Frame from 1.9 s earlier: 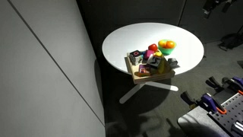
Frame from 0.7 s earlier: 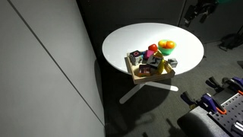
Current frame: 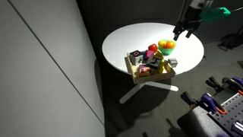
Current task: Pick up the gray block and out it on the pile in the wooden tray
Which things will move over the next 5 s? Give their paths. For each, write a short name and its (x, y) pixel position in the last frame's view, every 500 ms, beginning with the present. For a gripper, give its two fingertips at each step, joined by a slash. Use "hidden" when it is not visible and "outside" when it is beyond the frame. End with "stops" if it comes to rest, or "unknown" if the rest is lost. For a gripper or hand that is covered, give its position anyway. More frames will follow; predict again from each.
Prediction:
gripper: (187, 38)/(176, 40) (188, 45)/(177, 48) (187, 47)/(178, 52) (185, 45)/(177, 51) (185, 46)/(177, 51) (183, 52)/(176, 58) (182, 57)/(176, 62) (182, 59)/(176, 65) (181, 61)/(175, 66) (179, 61)/(173, 66) (178, 61)/(171, 67)

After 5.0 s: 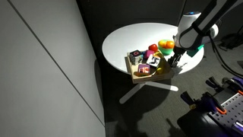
gray block: (172, 62) (172, 62) (171, 62) (171, 62) (172, 59) (171, 54) (170, 50) (168, 47) (167, 47) (163, 45) (157, 45)
gripper: (178, 61)/(171, 67) (175, 61)/(169, 67) (174, 60)/(167, 66) (173, 61)/(168, 64) (173, 59)/(169, 61) (173, 55)/(169, 57) (171, 48)/(166, 50) (170, 47)/(166, 48) (170, 47)/(165, 49) (166, 44)/(161, 46) (158, 43)/(154, 45)

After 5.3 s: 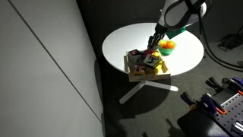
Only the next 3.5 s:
gray block: (153, 46) (153, 50) (152, 52) (151, 53) stops
gripper: (155, 44)/(151, 47) (155, 49)/(151, 51) (156, 49)/(150, 52) (157, 46)/(149, 51) (157, 42)/(149, 46) (168, 40)/(159, 45) (180, 36)/(172, 42) (186, 32)/(178, 36)

